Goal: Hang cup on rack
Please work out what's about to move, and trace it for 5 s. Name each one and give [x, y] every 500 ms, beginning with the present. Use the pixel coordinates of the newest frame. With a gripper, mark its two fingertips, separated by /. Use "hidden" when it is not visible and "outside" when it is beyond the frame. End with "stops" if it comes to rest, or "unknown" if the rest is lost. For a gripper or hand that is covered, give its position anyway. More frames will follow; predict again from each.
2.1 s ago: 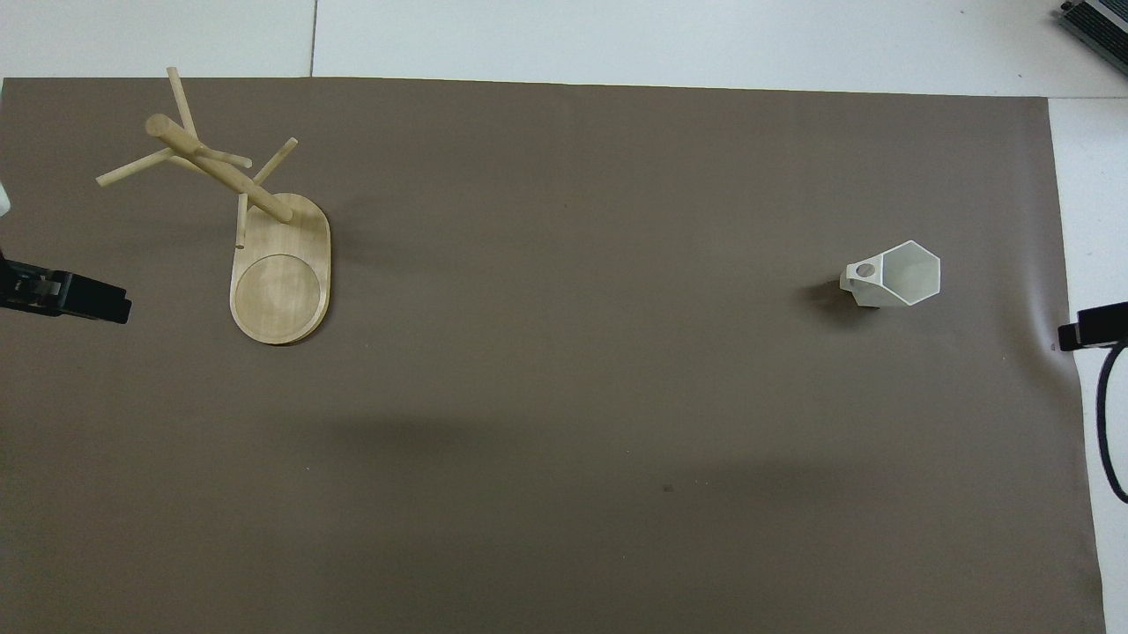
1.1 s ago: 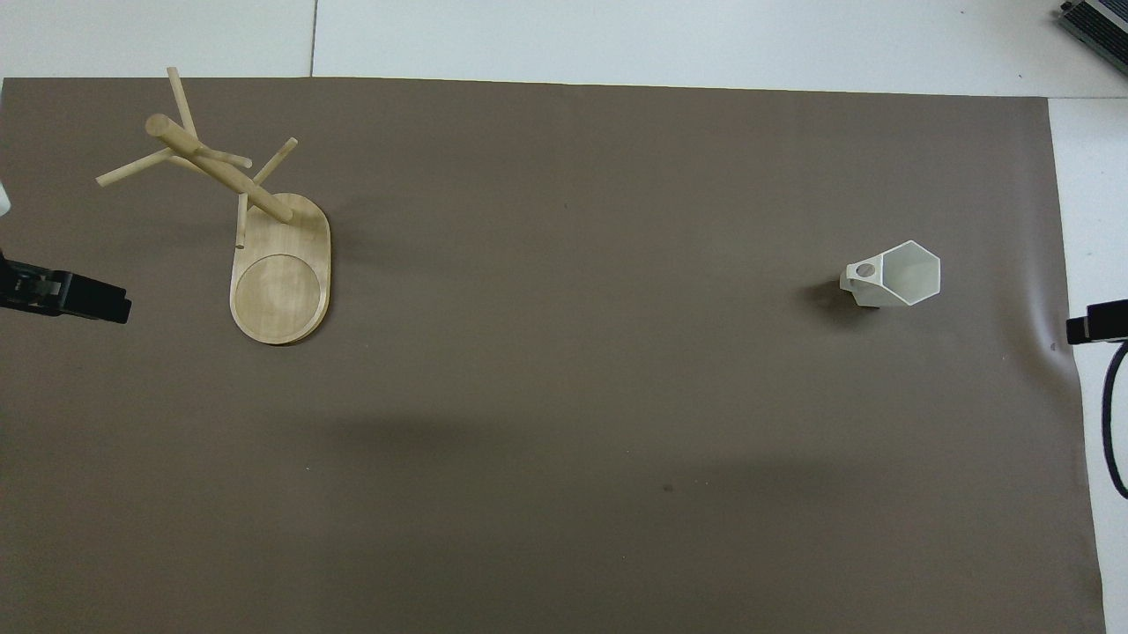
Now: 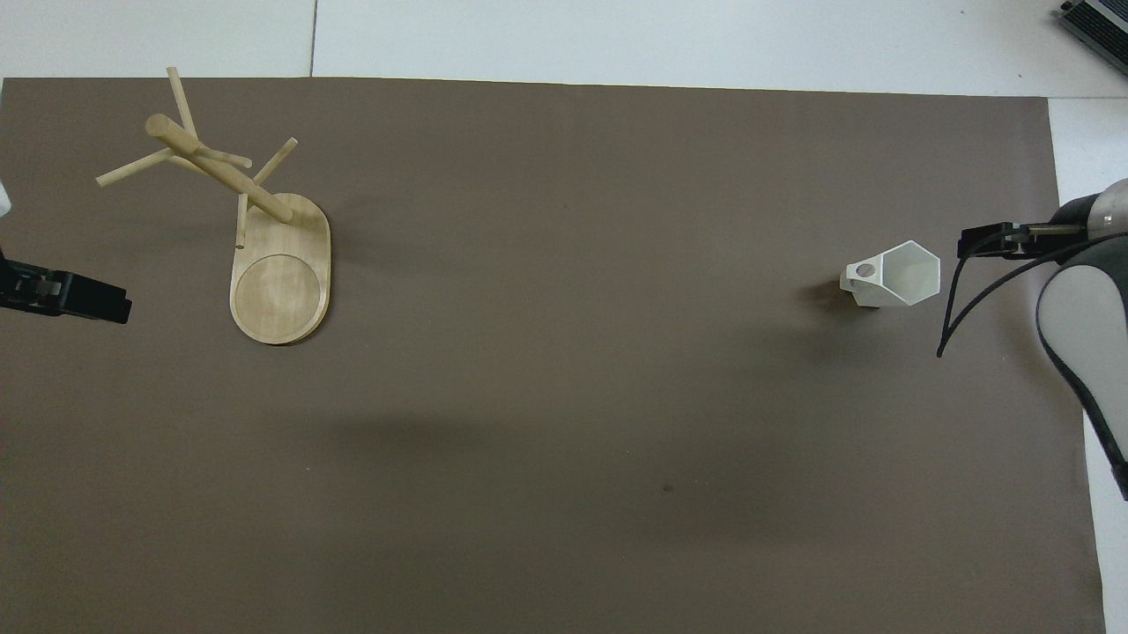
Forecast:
white faceted cup: [892, 275] [892, 275] [892, 275] [892, 275] [893, 276] [866, 279] [819, 267] [748, 231] [639, 215] [531, 254] [436, 261]
robot's left gripper: [116, 309]/[16, 294] [116, 309]/[16, 294] [116, 309]/[16, 294] [116, 309]/[16, 294] [116, 309]/[16, 294] [115, 309]/[16, 295] [108, 309]/[9, 296] [122, 307]/[30, 282] [182, 298]/[112, 253] [220, 294]/[171, 227] [304, 320]/[274, 245]
robot's right gripper: [1040, 250]/[963, 247] [980, 268]/[913, 265] [970, 283]/[904, 280] [960, 272]/[915, 269] [946, 271]/[924, 270] [925, 271]/[922, 271] [861, 258]/[858, 258] [793, 227]/[791, 226] [686, 215]/[684, 214] [585, 249]/[582, 249] [497, 261]/[494, 260]

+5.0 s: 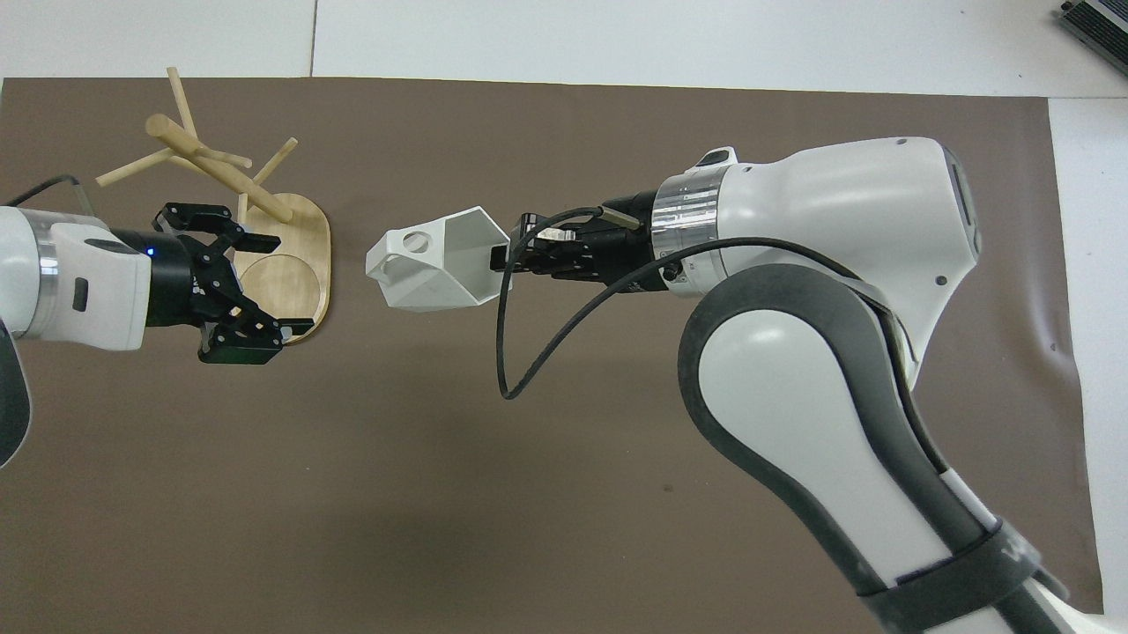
white faceted cup: [437, 261] [425, 268] [425, 269] [421, 268] [417, 264] [414, 271] [415, 271] [418, 271] [418, 271] [416, 271] [409, 266]
robot's left gripper: [301, 319]/[270, 244] [340, 338]/[320, 258] [372, 351]/[356, 266] [392, 345]/[374, 259] [400, 331]/[376, 246] [403, 322]/[376, 238] [406, 316]/[383, 244] [410, 315]/[388, 251] stops
robot's right gripper: [500, 260]/[497, 259] [484, 266]/[481, 265] [483, 267]/[481, 266] [479, 266]/[476, 266] [479, 262]/[476, 261] [473, 270]/[470, 269] [473, 270]/[470, 269] [475, 269]/[473, 269] [476, 270]/[473, 269] [478, 272]/[467, 269] [507, 279]/[454, 267]

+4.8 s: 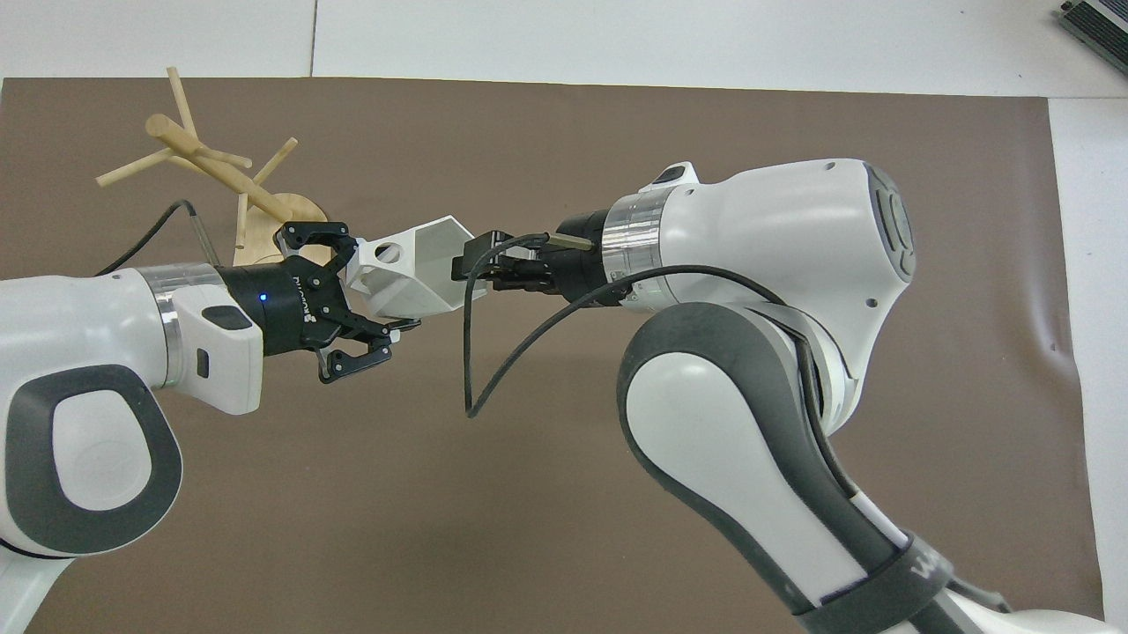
white faceted cup: [414, 269] [400, 260] [370, 245] [337, 226] [326, 203] [307, 175] [288, 165] [280, 173] [259, 182] [244, 180] [243, 178]
robot's left gripper: [410, 315]/[387, 252] [406, 314]/[383, 252] [364, 289]/[333, 232] [338, 273]/[296, 227] [342, 254]/[296, 221] [306, 217]/[255, 184] [310, 215]/[258, 191] [307, 219]/[253, 209] [294, 223]/[241, 222] [284, 222]/[232, 227] [283, 217]/[231, 224]
robot's right gripper: [493, 277]/[458, 269] [525, 278]/[455, 264] [707, 242]/[637, 230] [911, 238]/[821, 247] [1058, 233]/[964, 243] [1060, 236]/[968, 244] [1072, 255]/[983, 252] [1079, 256]/[988, 246] outside/[1037, 242] outside/[1049, 245] outside/[1053, 250]

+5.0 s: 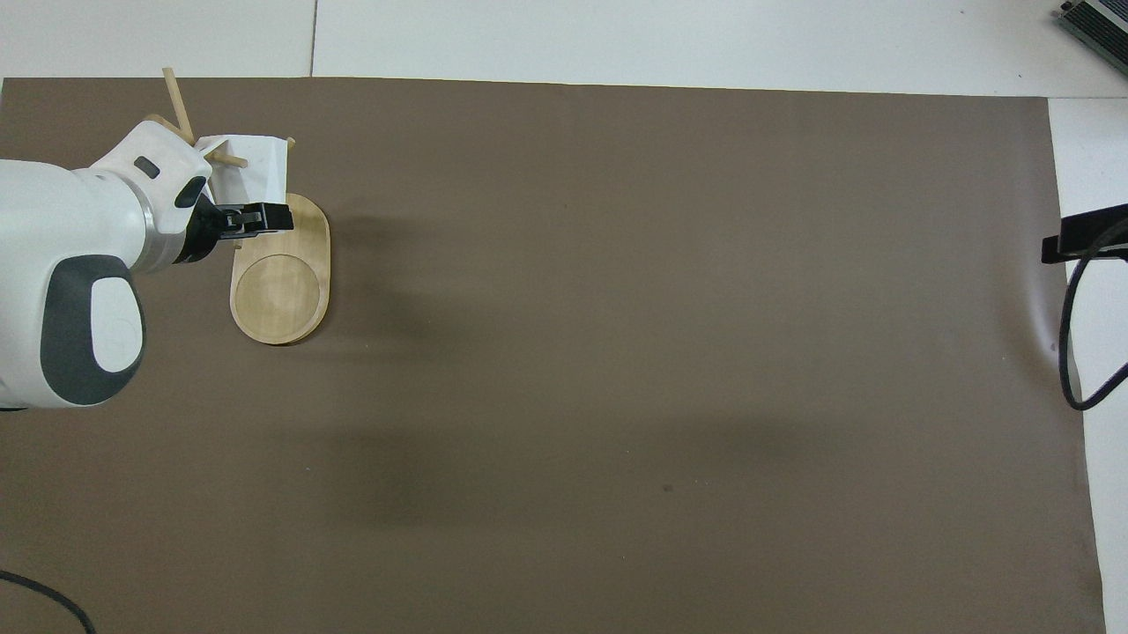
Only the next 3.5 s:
robot's left gripper: [284, 217]/[231, 224] [285, 218]/[216, 227] [260, 247]/[182, 249] [224, 275]/[138, 264] [164, 281]/[69, 262] [134, 303]/[35, 279] [115, 305]/[15, 284] [108, 300]/[7, 289]
robot's right gripper: outside/[1056, 250] outside/[1054, 274] outside/[1054, 280] outside/[1054, 282] outside/[1055, 283] outside/[1046, 285] stops

